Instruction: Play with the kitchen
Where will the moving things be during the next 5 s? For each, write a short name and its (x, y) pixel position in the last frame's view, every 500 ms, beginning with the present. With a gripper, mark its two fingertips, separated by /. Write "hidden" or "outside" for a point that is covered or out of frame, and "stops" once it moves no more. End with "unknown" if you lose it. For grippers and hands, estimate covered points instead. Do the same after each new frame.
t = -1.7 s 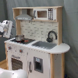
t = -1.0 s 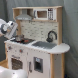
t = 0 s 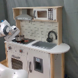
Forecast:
gripper: (18, 37)/(14, 41) (17, 35)/(12, 39) (17, 35)/(12, 39) (18, 36)/(13, 39) (18, 37)/(13, 40) (19, 35)/(13, 38) (17, 31)/(12, 35) (13, 30)/(9, 35) (10, 29)/(6, 34) (8, 28)/(5, 34) (6, 28)/(4, 34)

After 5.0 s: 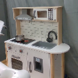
gripper: (6, 28)/(4, 34) (4, 32)/(2, 37) (1, 36)/outside (0, 38)/outside (1, 40)/outside (1, 42)/(0, 46) (2, 43)/(1, 47) (3, 44)/(2, 48) (4, 45)/(4, 49) (5, 46)/(5, 50) (6, 47)/(6, 51)

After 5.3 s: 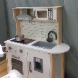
gripper: (6, 48)/(7, 51) (6, 49)/(8, 52) (5, 49)/(8, 53) (4, 50)/(7, 53) (3, 50)/(7, 53) (4, 50)/(9, 52) (5, 51)/(10, 53) (6, 51)/(11, 53) (6, 51)/(12, 52) (6, 49)/(11, 50) (5, 49)/(10, 50)

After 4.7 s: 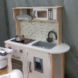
gripper: (6, 48)/(12, 49) (5, 49)/(11, 51) (5, 50)/(11, 53) (10, 51)/(15, 54) (15, 51)/(21, 54) (17, 50)/(23, 53) (18, 49)/(23, 52) (15, 50)/(21, 53) (14, 48)/(19, 52) (15, 43)/(20, 47) (16, 40)/(21, 43)

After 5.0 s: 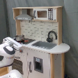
gripper: (16, 40)/(21, 43) (18, 37)/(23, 40) (19, 35)/(25, 37) (21, 32)/(27, 34) (23, 29)/(28, 31) (24, 27)/(30, 28) (26, 24)/(32, 25) (27, 23)/(33, 23) (29, 21)/(35, 21) (31, 20)/(37, 20) (32, 18)/(38, 18)

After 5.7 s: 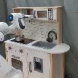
gripper: (25, 17)/(31, 17) (22, 20)/(28, 21) (20, 22)/(26, 23) (19, 23)/(25, 25) (17, 25)/(23, 27) (15, 27)/(21, 29) (14, 28)/(19, 31) (13, 28)/(18, 32) (12, 27)/(17, 31) (11, 25)/(16, 30) (12, 24)/(15, 30)

